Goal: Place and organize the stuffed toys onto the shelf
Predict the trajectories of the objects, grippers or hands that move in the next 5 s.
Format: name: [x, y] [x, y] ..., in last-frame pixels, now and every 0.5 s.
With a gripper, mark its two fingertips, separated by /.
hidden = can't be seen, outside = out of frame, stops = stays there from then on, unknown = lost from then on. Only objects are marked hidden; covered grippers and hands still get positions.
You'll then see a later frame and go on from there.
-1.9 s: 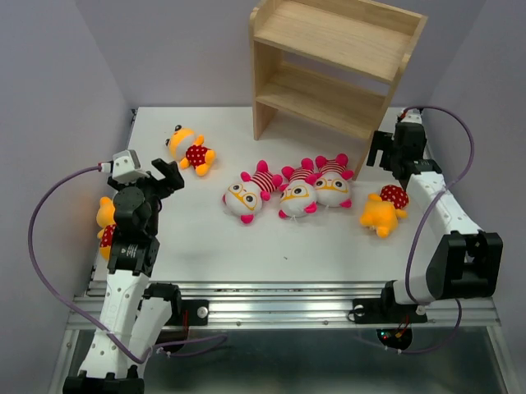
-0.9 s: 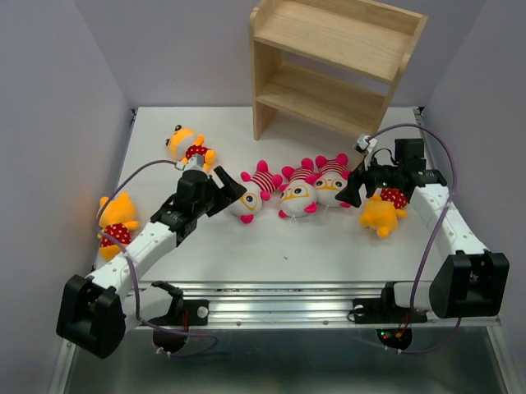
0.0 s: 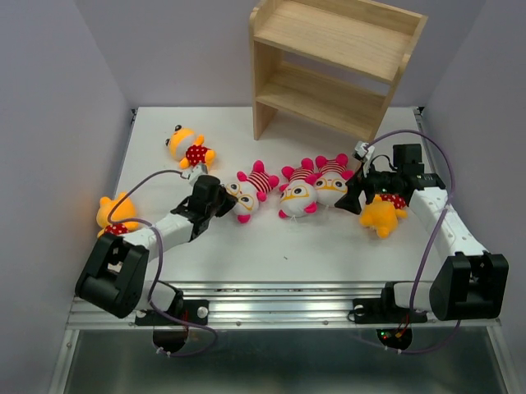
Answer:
pink and white striped plush: [248, 193] [255, 152] [275, 107] [286, 88] [287, 82] stops
robot's left gripper: [235, 198]/[235, 198] [239, 161]/[239, 161] [259, 117]/[259, 117] [272, 94]/[272, 94] [270, 90]/[270, 90] [266, 96]/[273, 88] [262, 97]/[276, 84] [229, 139]/[250, 134] [211, 198]/[228, 190] [218, 215]/[231, 204] [234, 216]/[240, 200]
robot's right gripper: [334, 204]/[345, 185] [334, 204]/[345, 185] [334, 204]/[345, 185] [334, 204]/[345, 184] [335, 203]/[347, 184] [335, 203]/[347, 183] [336, 203]/[347, 183] [327, 215]/[327, 191] [303, 196]/[300, 170] [295, 196]/[296, 186] [290, 193]/[290, 193]

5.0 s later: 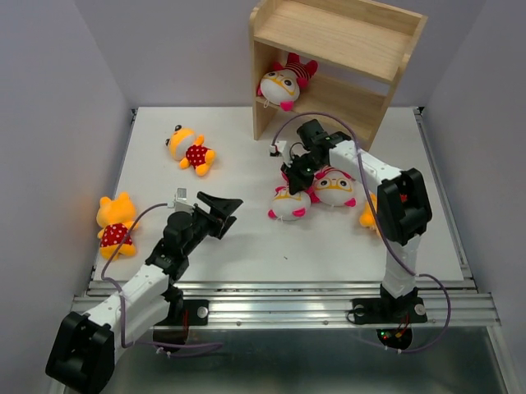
pink and white striped plush: [292, 195] [266, 181] [261, 182] [261, 172] [272, 149] [291, 120] [307, 103] [321, 89] stops
robot's left gripper: [234, 216]/[240, 200] [245, 214]/[248, 194] [252, 199]/[253, 192] [252, 188]/[252, 188] [256, 160]/[256, 160] [285, 126]/[285, 126] [309, 103]/[309, 103] [308, 100]/[311, 99] [300, 103]/[316, 98] [280, 103]/[299, 102] [224, 155]/[246, 152]
robot's right gripper: [290, 193]/[290, 193] [267, 178]/[267, 178] [262, 180]/[262, 180] [263, 186]/[274, 165] [301, 133]/[314, 101] [325, 108]/[345, 80] [336, 105]/[357, 79] [337, 112]/[358, 87] [338, 113]/[358, 89] [335, 129]/[351, 103] [337, 203]/[339, 176]

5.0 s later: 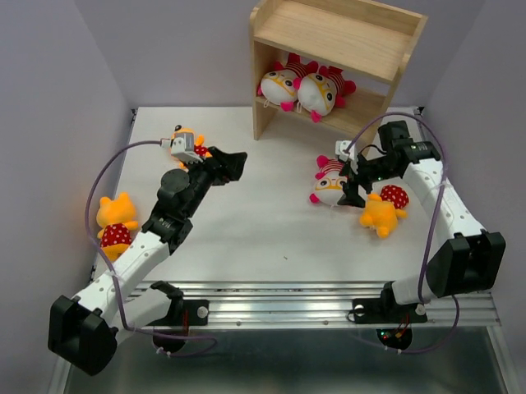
pink and white striped plush: [332, 183] [332, 183] [330, 181] [293, 189] [280, 193] [277, 195] [273, 191] [283, 165] [321, 123] [350, 103] [356, 103]
robot's left gripper: [224, 155]/[246, 152] [229, 202]/[243, 195] [238, 209]/[249, 201] [257, 207]/[266, 196] [260, 201]/[269, 188] [263, 201]/[271, 192] [261, 198]/[261, 198] [270, 174]/[270, 174] [310, 128]/[310, 128] [341, 106]/[341, 106] [350, 105]/[359, 106]
robot's right gripper: [337, 203]/[339, 176] [335, 198]/[338, 173] [330, 189]/[330, 188] [295, 190]/[295, 190] [278, 192]/[278, 192] [274, 199]/[276, 197] [272, 205]/[275, 181] [276, 116]/[291, 81] [298, 68]/[327, 42] [307, 58]/[339, 34] [315, 60]/[347, 38]

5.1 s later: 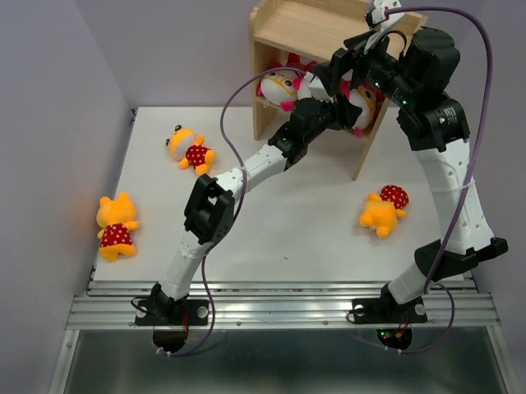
orange polka-dot plush: [384, 210] [384, 210] [384, 210] [384, 210] [384, 210] [384, 210] [361, 196] [326, 193] [298, 205] [280, 212] [279, 210]
robot's left gripper: [346, 107]/[361, 109] [335, 93]/[358, 95] [276, 107]/[302, 109] [195, 166]/[219, 160] [199, 198]/[219, 190] [214, 205]/[233, 199] [231, 210]/[246, 205] [244, 208]/[259, 210] [262, 211]/[276, 221] [276, 217]/[276, 217] [269, 216]/[269, 216]
robot's right gripper: [315, 61]/[347, 40] [315, 65]/[346, 44] [303, 100]/[321, 69] [305, 141]/[312, 108] [343, 205]/[347, 178] [379, 223]/[382, 198] [367, 210]/[367, 207] [302, 197]/[302, 195] [284, 203]/[283, 201] [286, 210]/[284, 204] [298, 219]/[285, 191]

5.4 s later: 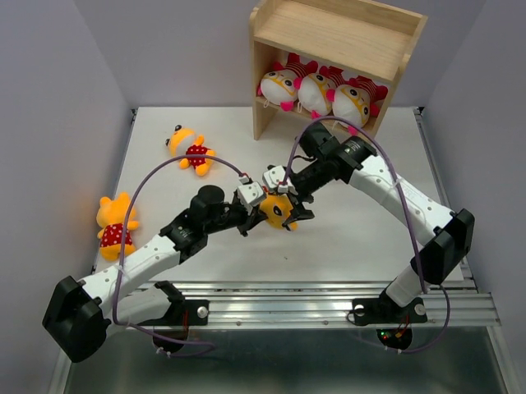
orange polka-dot plush: [278, 209] [276, 193] [295, 148] [341, 85] [386, 22] [386, 32] [388, 35] [389, 37] stops
robot's left gripper: [268, 214]/[268, 214] [263, 208]/[265, 211] [208, 159]/[234, 165] [213, 169]/[237, 172] [215, 173]/[239, 176] [216, 177]/[239, 179] [217, 177]/[239, 179] [218, 177]/[241, 179] [217, 177]/[240, 178] [192, 163]/[212, 152] [168, 161]/[185, 147]
robot's right gripper: [284, 224]/[270, 195] [275, 205]/[274, 202] [267, 127]/[267, 124] [328, 23]/[332, 20] [389, 18]/[393, 17] [383, 37]/[388, 35] [384, 44]/[389, 42] [380, 50]/[409, 36] [372, 54]/[408, 32] [337, 99]/[351, 61] [292, 186]/[290, 155]

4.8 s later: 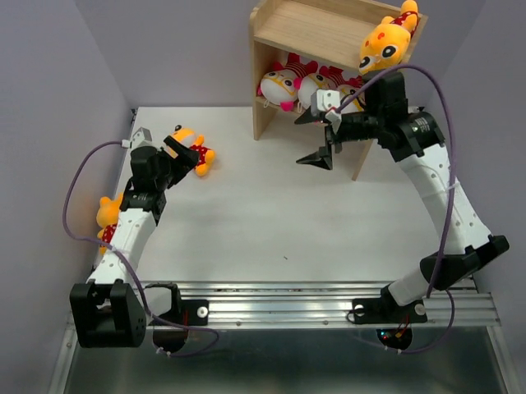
orange polka-dot plush: [190, 150] [190, 150] [191, 151] [202, 169] [222, 185] [233, 194] [239, 200] [254, 210] [259, 211] [267, 207] [271, 204]
robot's left gripper: [180, 168]/[197, 153] [163, 141]/[183, 133] [176, 137]/[186, 134] [196, 150]/[196, 150] [221, 179]/[221, 179] [213, 185]/[213, 185] [207, 181]/[218, 172] [220, 178]/[236, 192] [247, 195]/[255, 216] [268, 209]/[270, 217] [267, 200]/[268, 202]
robot's right gripper: [297, 157]/[297, 120] [293, 203]/[292, 175] [294, 205]/[293, 178] [293, 206]/[294, 181] [263, 212]/[270, 193] [251, 200]/[253, 196] [256, 201]/[257, 200] [278, 212]/[278, 211] [282, 211]/[281, 210] [280, 200]/[280, 199] [275, 174]/[275, 165]

